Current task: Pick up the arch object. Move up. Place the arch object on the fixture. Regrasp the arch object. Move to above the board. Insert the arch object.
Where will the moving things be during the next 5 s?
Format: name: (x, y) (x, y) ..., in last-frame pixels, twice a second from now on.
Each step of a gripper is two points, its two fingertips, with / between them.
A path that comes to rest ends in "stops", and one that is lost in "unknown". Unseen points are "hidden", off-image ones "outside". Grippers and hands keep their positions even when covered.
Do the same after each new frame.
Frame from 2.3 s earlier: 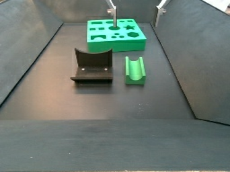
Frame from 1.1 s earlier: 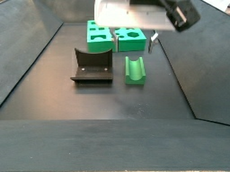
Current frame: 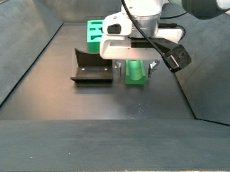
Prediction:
green arch block: (135, 71) (136, 70) (136, 69) (137, 67) (138, 56) (139, 43) (142, 25) (138, 14) (127, 10) (115, 8) (105, 13)
gripper: (121, 75)/(146, 76) (129, 76)/(140, 76) (131, 76)/(143, 76) (130, 73)/(141, 73) (130, 62)/(143, 62) (131, 50)/(144, 50) (133, 32)/(148, 33) (130, 20)/(145, 20) (117, 17)/(133, 17) (106, 16)/(122, 16) (97, 22)/(112, 23)

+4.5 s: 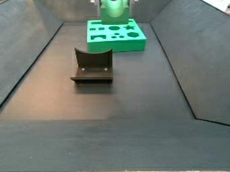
green arch block: (115, 8) (105, 13) (97, 13) (93, 23) (93, 40) (92, 55) (92, 61) stops
gripper: (106, 16)/(122, 16) (97, 22)/(112, 23) (90, 22)/(105, 22) (86, 30)/(100, 30) (88, 51)/(101, 51) (88, 67)/(99, 67) (80, 67)/(106, 67) (76, 52)/(104, 52) (74, 35)/(104, 34) (75, 7)/(105, 4) (75, 7)/(105, 4)

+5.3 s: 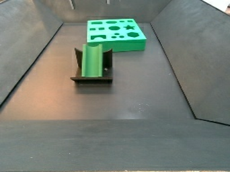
green arch block: (92, 61) (92, 61) (92, 61) (92, 61) (92, 61) (92, 61) (92, 61) (93, 59) (92, 41) (90, 20) (87, 3)
gripper: (75, 7)/(105, 3) (75, 8)/(106, 4) (75, 6)/(107, 4) (74, 4)/(107, 3) (78, 19)/(108, 17) (81, 42)/(109, 40) (82, 57)/(108, 55) (88, 57)/(100, 56) (86, 39)/(99, 39) (83, 14)/(97, 15) outside

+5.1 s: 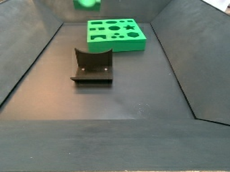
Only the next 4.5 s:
green arch block: (87, 0) hidden hidden hidden hidden (110, 3) (101, 16) (97, 22) (98, 25) (98, 33)
gripper: outside outside outside outside outside outside (94, 16)/(104, 15) (90, 20)/(100, 19) (92, 20)/(102, 20) (93, 29)/(103, 29)

